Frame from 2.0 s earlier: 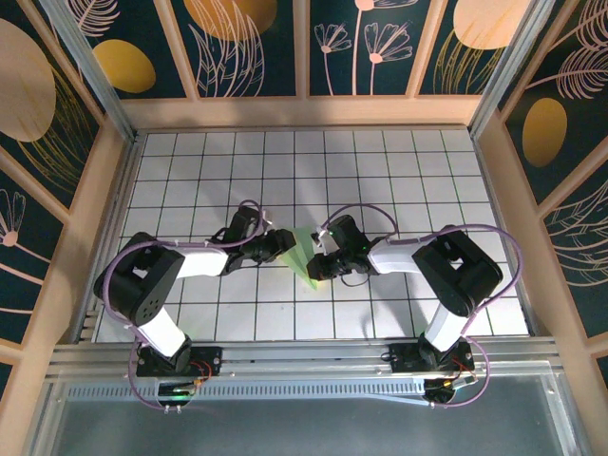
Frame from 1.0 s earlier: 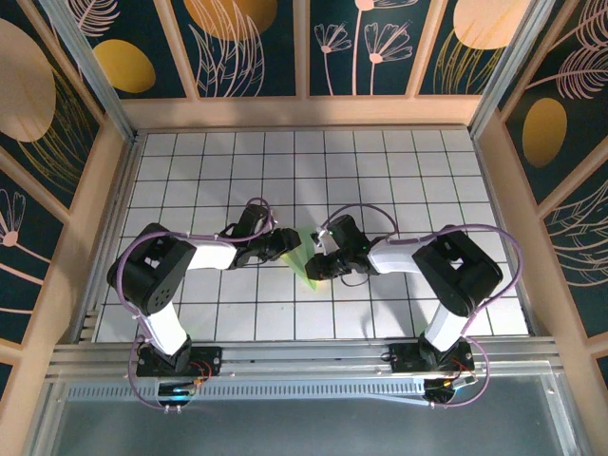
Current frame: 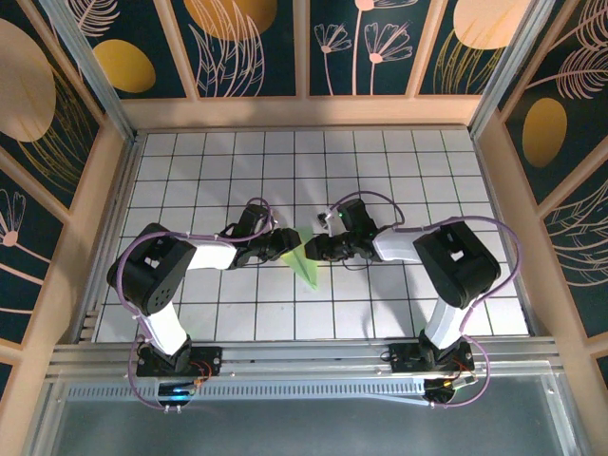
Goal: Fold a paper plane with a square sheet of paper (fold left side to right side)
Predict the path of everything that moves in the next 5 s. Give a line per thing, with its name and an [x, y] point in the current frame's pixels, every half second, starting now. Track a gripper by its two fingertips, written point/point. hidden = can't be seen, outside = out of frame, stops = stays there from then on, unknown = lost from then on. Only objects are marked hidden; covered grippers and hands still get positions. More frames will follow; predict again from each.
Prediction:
robot's left gripper: [290, 247]/[299, 242] [290, 247]/[299, 242] [290, 247]/[299, 242] [290, 247]/[299, 242] [290, 247]/[299, 241] [290, 247]/[299, 241] [290, 247]/[300, 241] [291, 237]/[301, 232] [307, 240]/[308, 240] [303, 246]/[304, 246] [302, 247]/[302, 247]

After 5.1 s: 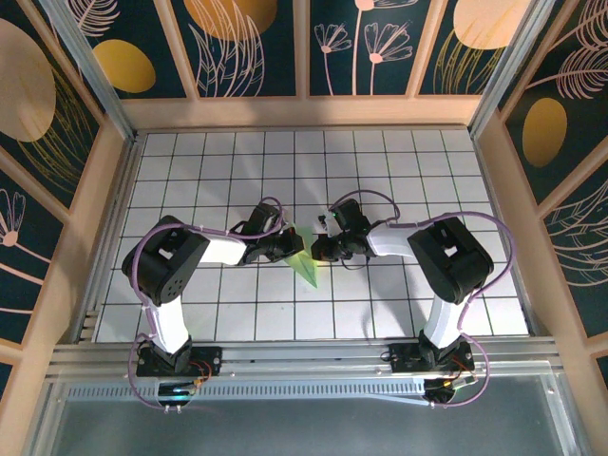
robot's right gripper: [312, 256]/[313, 256] [309, 243]/[315, 243] [309, 272]/[310, 272] [308, 276]/[308, 277] [309, 282]/[309, 282] [309, 283]/[309, 283] [310, 285]/[310, 285] [311, 285]/[311, 285] [313, 287]/[313, 287] [317, 290]/[317, 290] [306, 269]/[306, 269]

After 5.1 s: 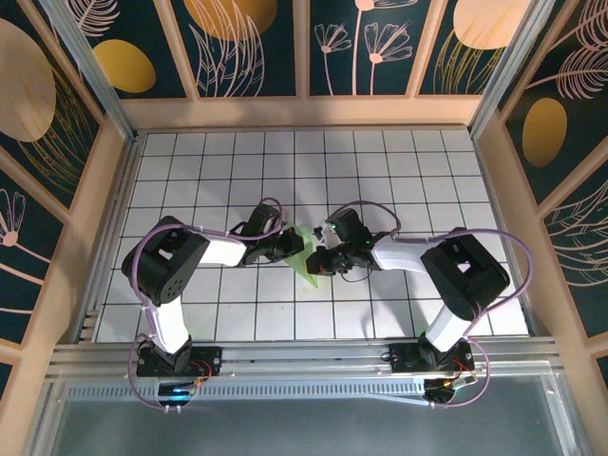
robot's left gripper: [302, 247]/[302, 247] [302, 247]/[302, 247] [302, 247]/[302, 247] [302, 246]/[302, 246] [289, 233]/[289, 232] [285, 220]/[285, 219] [267, 213]/[267, 213] [299, 228]/[299, 228] stops
robot's right gripper: [306, 271]/[306, 271] [309, 272]/[310, 272] [311, 273]/[311, 273] [311, 274]/[312, 274] [311, 274]/[311, 274] [309, 269]/[310, 269] [311, 270]/[312, 270] [314, 270]/[314, 270] [314, 270]/[314, 270] [311, 259]/[311, 259] [300, 256]/[300, 256]

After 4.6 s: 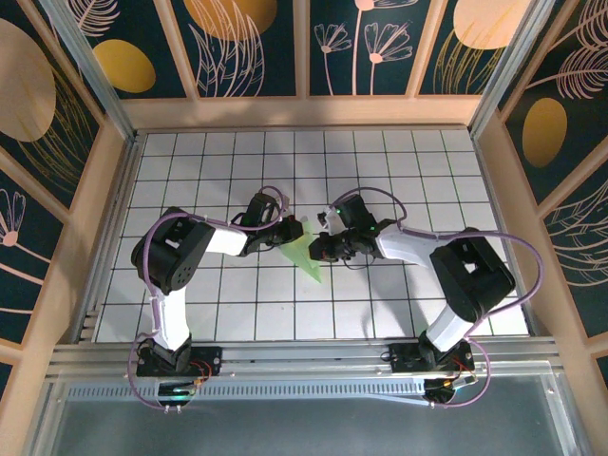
robot's right gripper: [309, 257]/[309, 257] [300, 255]/[300, 255] [300, 255]/[301, 255] [305, 261]/[305, 261] [308, 265]/[309, 265] [311, 269]/[311, 269] [315, 273]/[315, 273] [313, 272]/[313, 272] [313, 276]/[313, 276] [314, 279]/[314, 279] [327, 287]/[328, 287]

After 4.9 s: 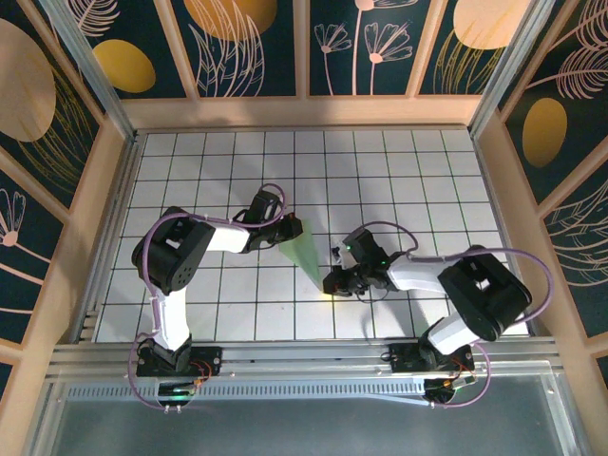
green folded paper: [300, 246] [299, 245] [298, 244] [301, 230] [303, 206] [297, 201] [297, 199] stops
robot's left gripper: [300, 228]/[300, 228] [289, 209]/[299, 206] [260, 222]/[273, 218] [253, 218]/[271, 213] [271, 199]/[286, 196] [292, 197]/[299, 196] [296, 198]/[298, 197] stops
robot's right gripper: [323, 291]/[323, 291] [321, 256]/[332, 256] [305, 242]/[314, 242] [306, 237]/[306, 237] [311, 197]/[311, 197] [310, 198]/[310, 198] [309, 199]/[309, 199] [310, 201]/[311, 201] [324, 206]/[334, 205] [310, 217]/[317, 216] [306, 206]/[310, 205]

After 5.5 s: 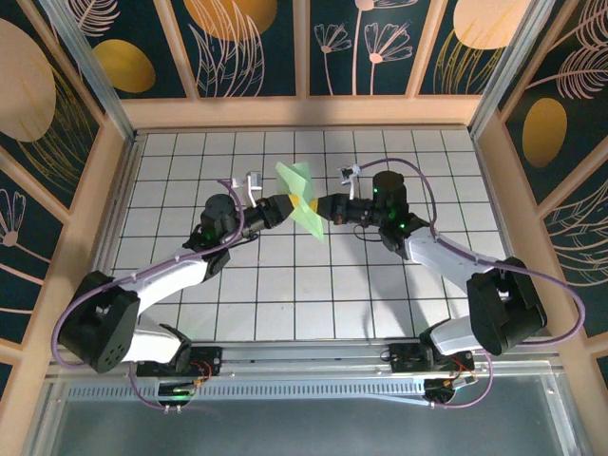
green folded paper: [301, 199] [315, 194] [324, 213] [329, 225] [329, 227] [329, 226] [328, 226] [328, 227] [317, 234] [312, 241] [310, 244]
robot's left gripper: [292, 199]/[296, 198] [250, 197]/[266, 193] [213, 211]/[235, 202] [213, 214]/[235, 204] [240, 222]/[260, 215] [281, 219]/[296, 212] [301, 217]/[314, 209] [311, 211]/[316, 208] [310, 212]/[310, 212] [305, 218]/[305, 218] [305, 222]/[305, 222]
robot's right gripper: [311, 205]/[311, 205] [315, 199]/[315, 199] [328, 216]/[329, 216] [320, 237]/[333, 229] [326, 215]/[356, 212] [354, 210]/[381, 221] [357, 207]/[382, 218] [360, 207]/[386, 218] [355, 211]/[376, 216] [331, 231]/[344, 230] [315, 237]/[323, 234]

